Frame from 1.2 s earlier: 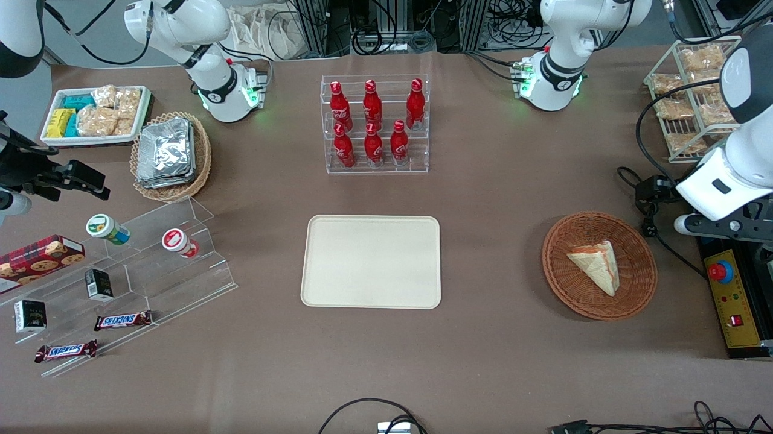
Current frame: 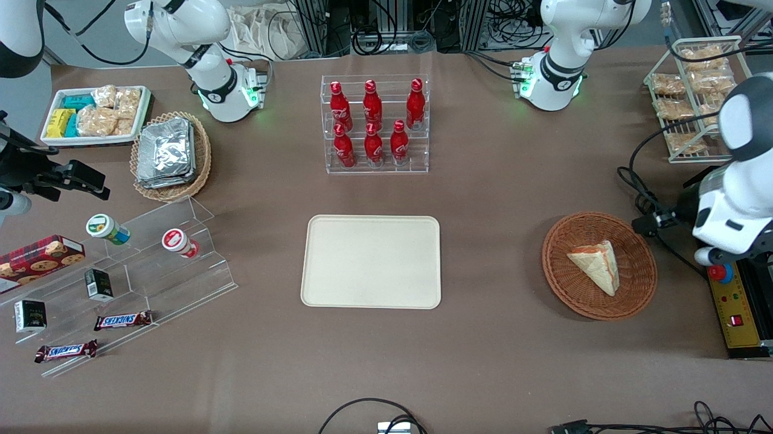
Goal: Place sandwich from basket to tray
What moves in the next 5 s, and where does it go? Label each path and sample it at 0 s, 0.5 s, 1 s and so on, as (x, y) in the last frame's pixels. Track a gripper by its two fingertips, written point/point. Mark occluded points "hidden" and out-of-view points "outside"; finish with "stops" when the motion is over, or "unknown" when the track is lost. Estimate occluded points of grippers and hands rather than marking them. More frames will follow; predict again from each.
triangular sandwich: (597, 265) (597, 265) (597, 265) (597, 265) (600, 266) (603, 267) (592, 268) (538, 272) (451, 282) hidden hidden
right gripper: (699, 254)/(738, 254) (655, 263)/(684, 252) (622, 270)/(643, 253) (607, 274)/(625, 257) (607, 275)/(624, 260) (608, 275)/(622, 263) (596, 278)/(609, 268) (545, 285)/(561, 278) (446, 294)/(463, 293) (413, 279)/(430, 279) (407, 276)/(426, 276)

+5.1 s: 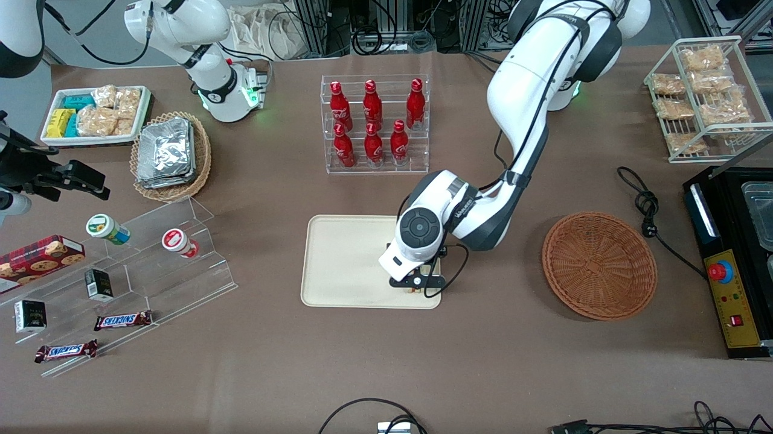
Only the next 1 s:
right gripper: (407, 276)/(426, 276) (474, 259)/(499, 258) (541, 242)/(572, 239)

